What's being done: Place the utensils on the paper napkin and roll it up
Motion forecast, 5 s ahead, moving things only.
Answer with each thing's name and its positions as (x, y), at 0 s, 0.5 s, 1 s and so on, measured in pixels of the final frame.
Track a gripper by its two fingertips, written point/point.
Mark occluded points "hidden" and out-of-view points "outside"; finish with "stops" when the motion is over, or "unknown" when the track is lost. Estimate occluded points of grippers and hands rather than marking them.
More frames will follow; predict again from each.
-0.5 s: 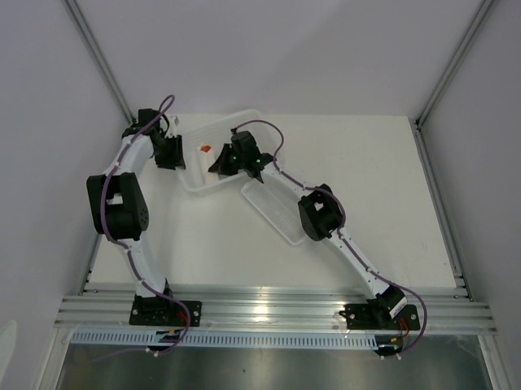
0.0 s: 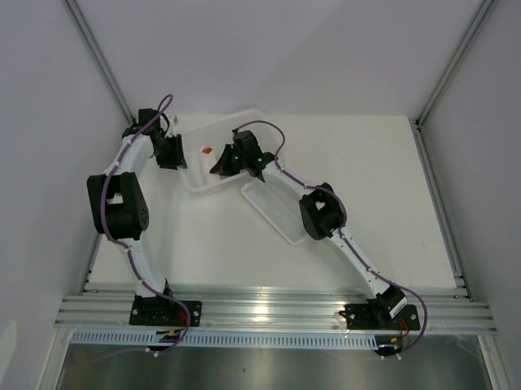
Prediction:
narrow white slotted tray: (278, 210) (278, 212) (279, 213) (280, 216) (282, 220) stops
robot's right gripper: (213, 174)/(213, 174) (210, 173)/(217, 176) (208, 170)/(222, 174) (209, 170)/(224, 174) (214, 167)/(229, 171) (225, 160)/(239, 165) (226, 161)/(226, 161) (217, 164)/(217, 164) (222, 172)/(222, 172) (221, 166)/(221, 166) (225, 135)/(225, 135)

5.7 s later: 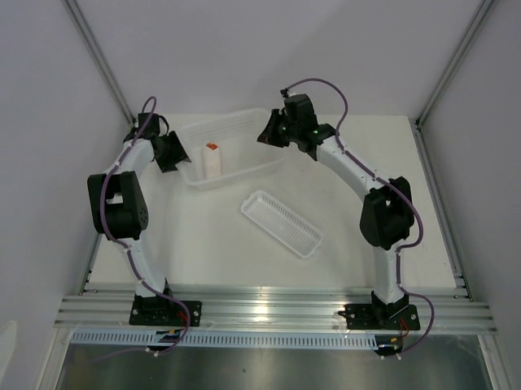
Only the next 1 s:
robot's left gripper: (178, 168)/(190, 161) (169, 164)/(188, 154) (135, 155)/(164, 153)
robot's right gripper: (260, 139)/(260, 139) (306, 128)/(311, 130) (353, 137)/(376, 149)

